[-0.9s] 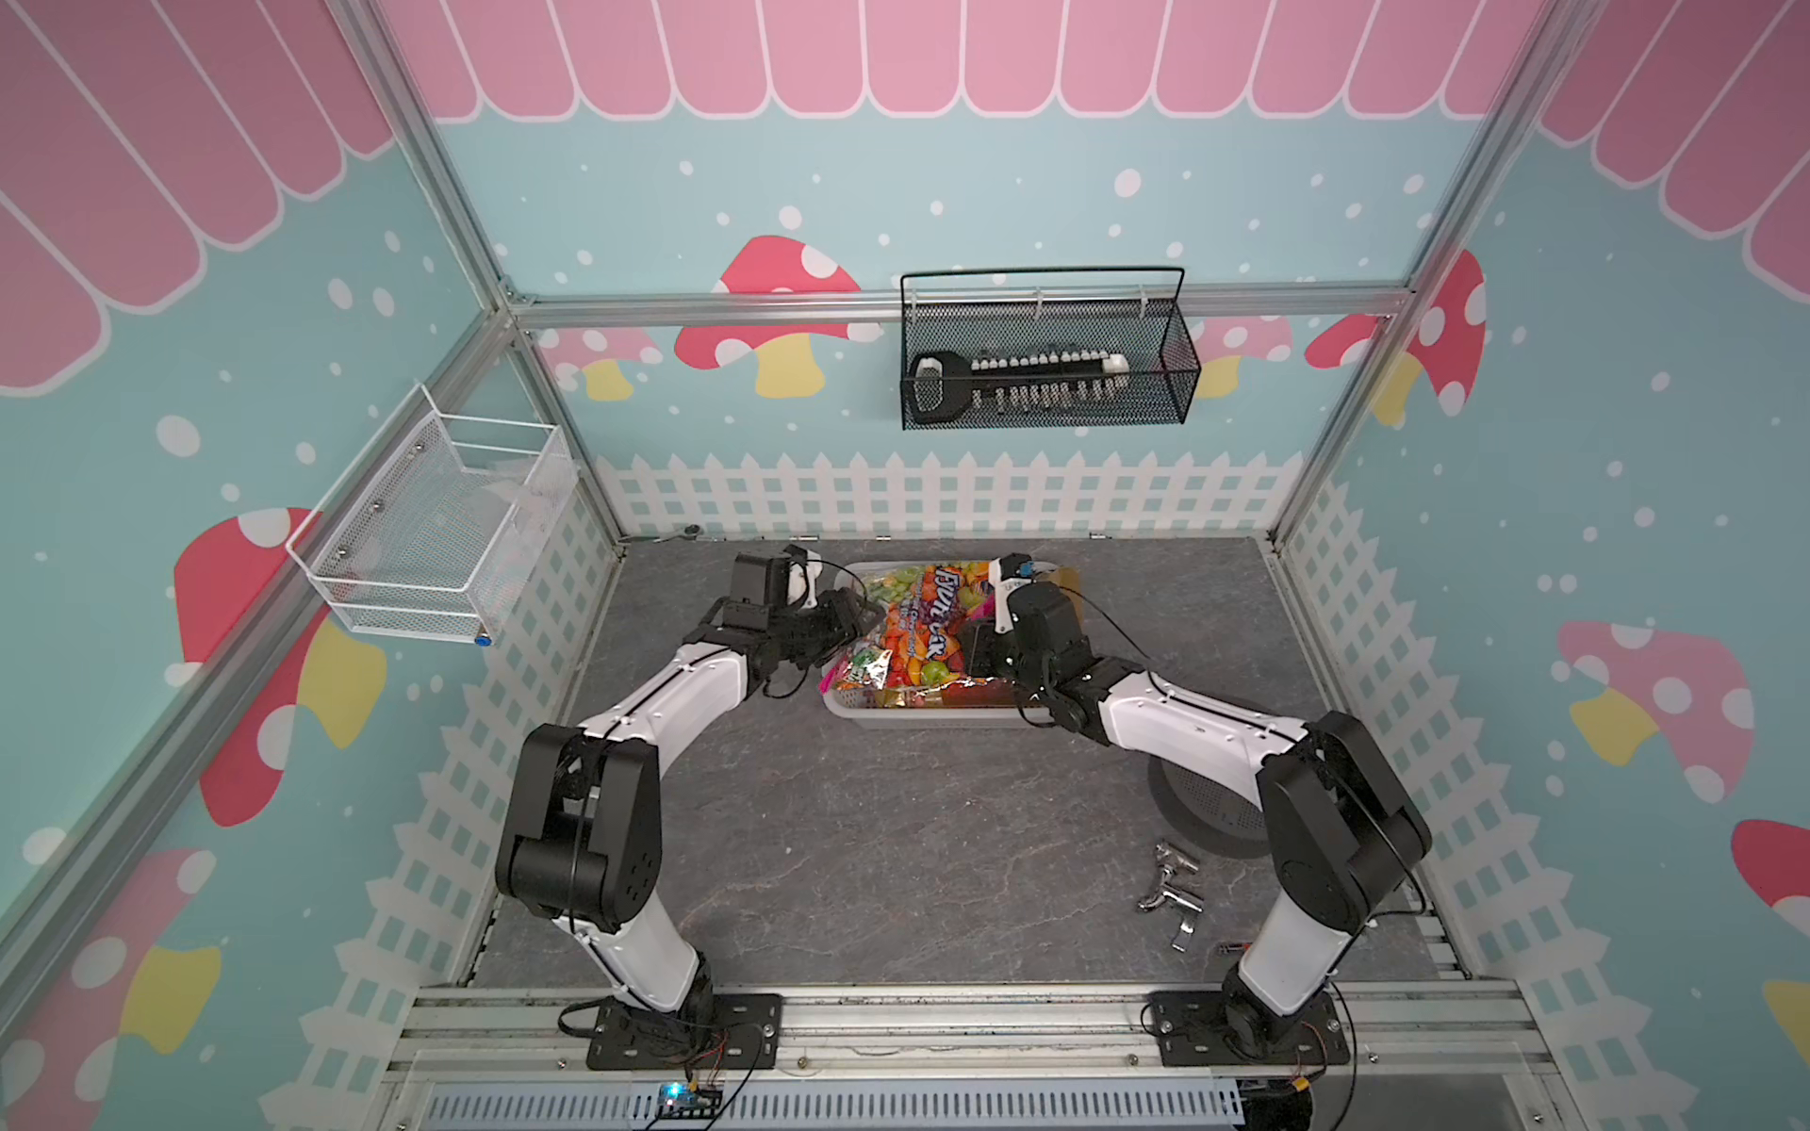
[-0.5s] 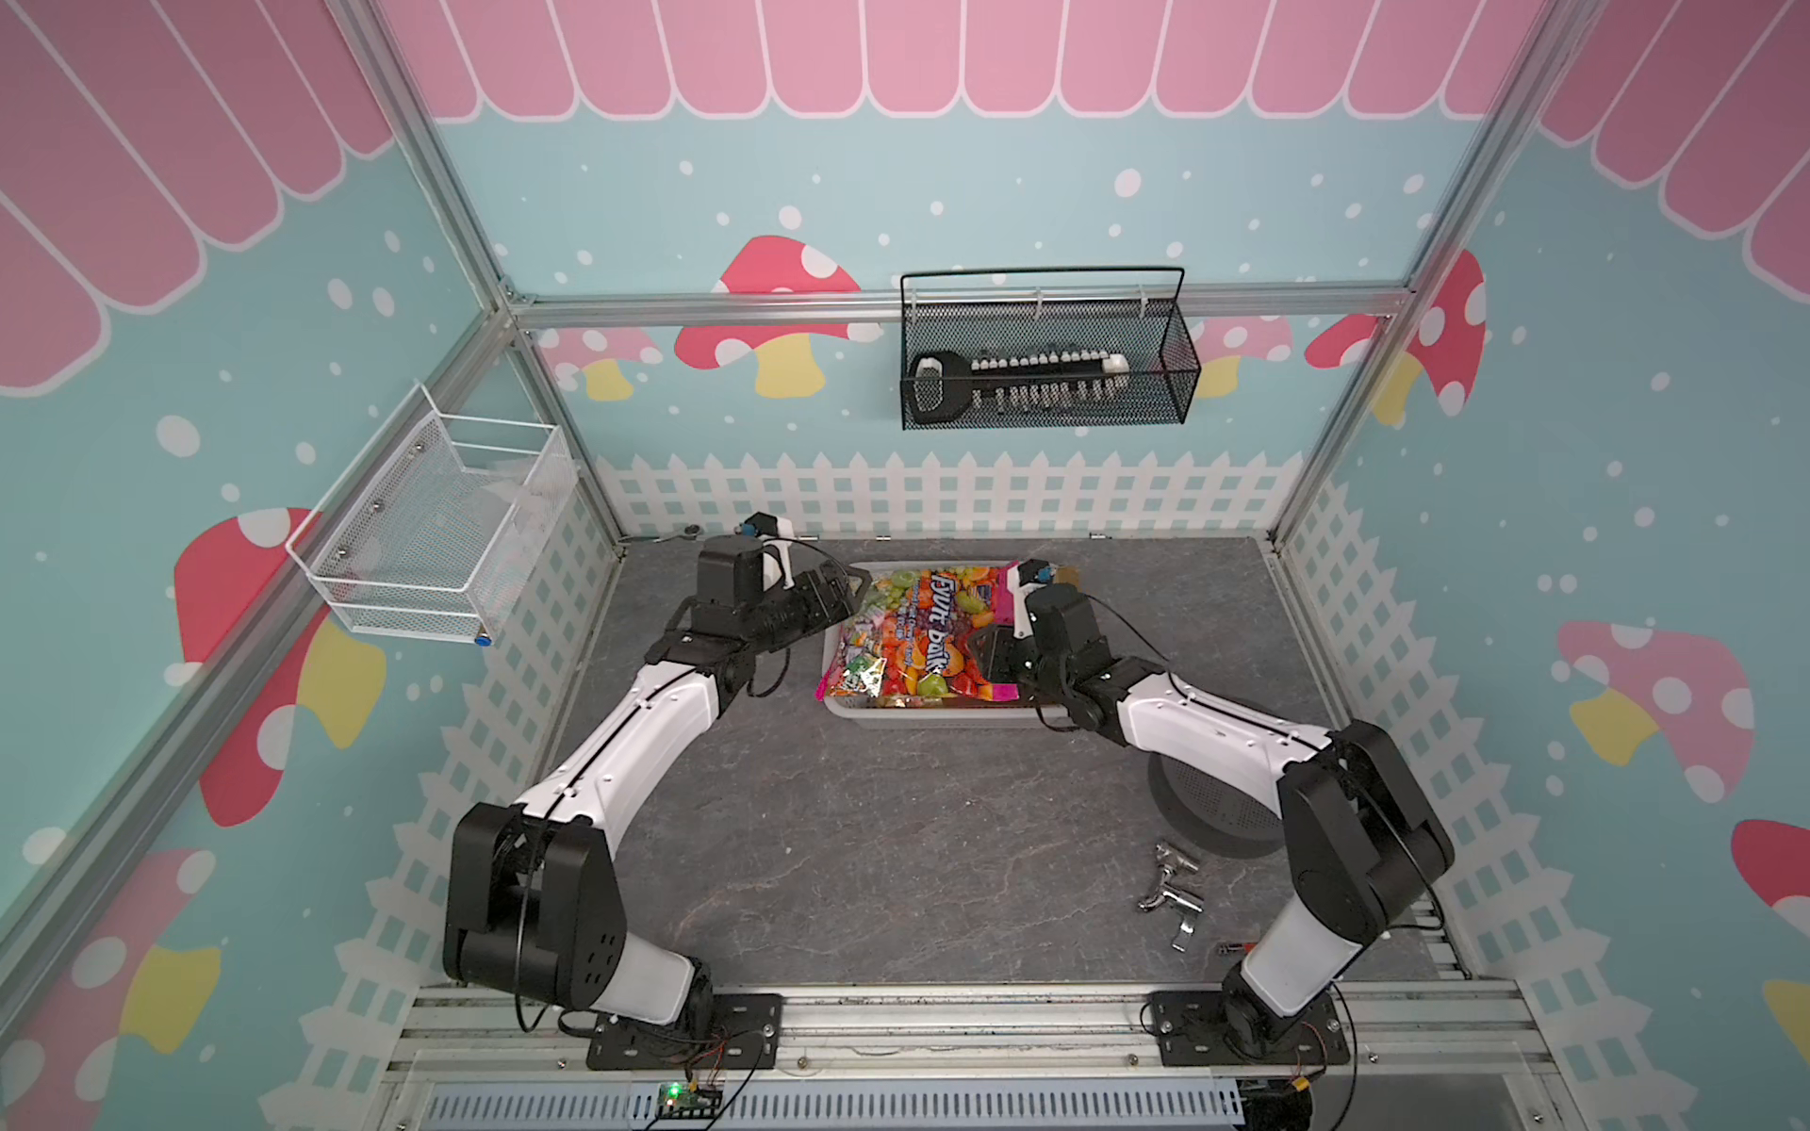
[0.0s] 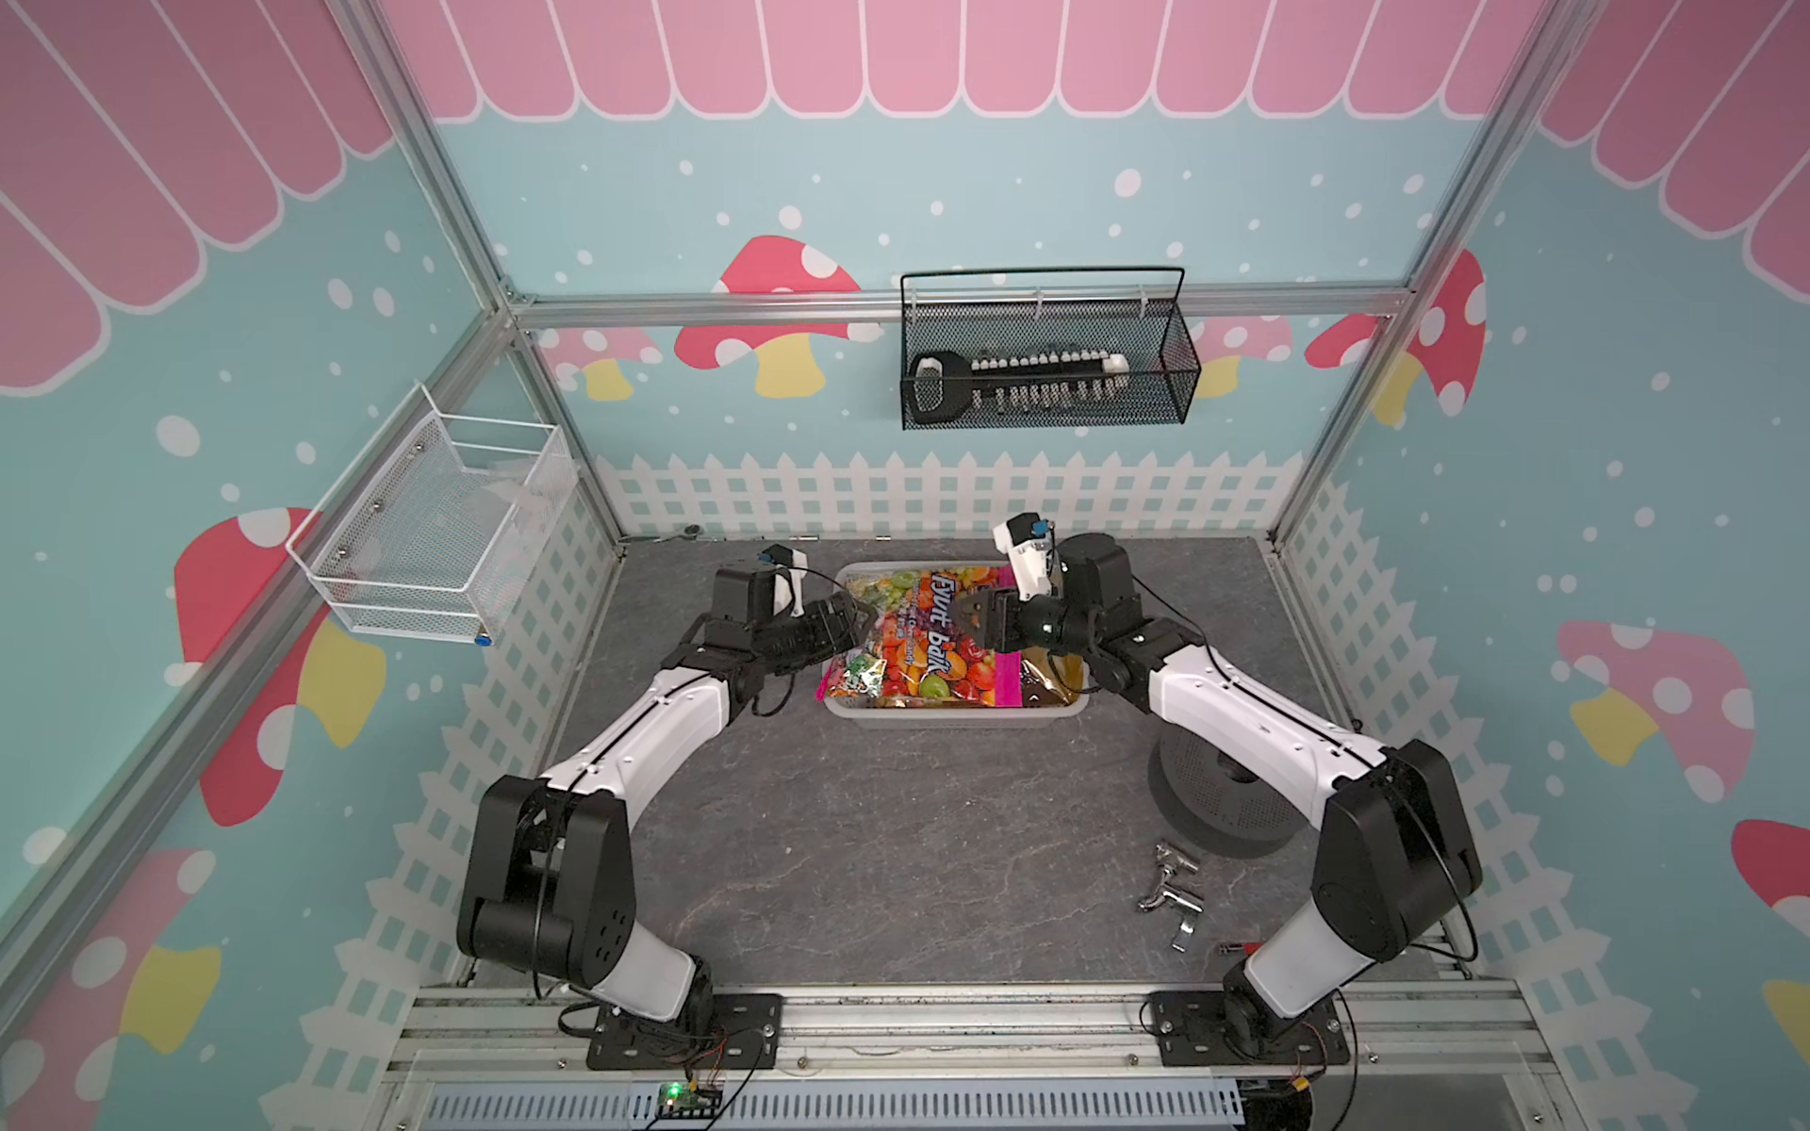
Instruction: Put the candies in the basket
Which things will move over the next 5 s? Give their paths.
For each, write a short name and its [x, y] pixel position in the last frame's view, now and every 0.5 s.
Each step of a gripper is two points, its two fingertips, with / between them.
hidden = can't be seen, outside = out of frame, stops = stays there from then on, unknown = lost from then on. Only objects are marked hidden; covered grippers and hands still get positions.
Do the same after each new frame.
robot's left gripper: [832, 634]/[875, 615] [858, 642]/[893, 621] [866, 643]/[905, 618] [816, 618]/[865, 597] [800, 644]/[853, 628] [777, 644]/[840, 629] [741, 635]/[812, 632] [718, 647]/[792, 651] [709, 666]/[780, 666] stops
robot's right gripper: [949, 608]/[974, 604] [934, 649]/[956, 647] [945, 641]/[970, 639] [1020, 603]/[1057, 599] [1074, 638]/[1103, 638] [1062, 622]/[1090, 621] [1092, 605]/[1139, 601] [1165, 668]/[1242, 664] stops

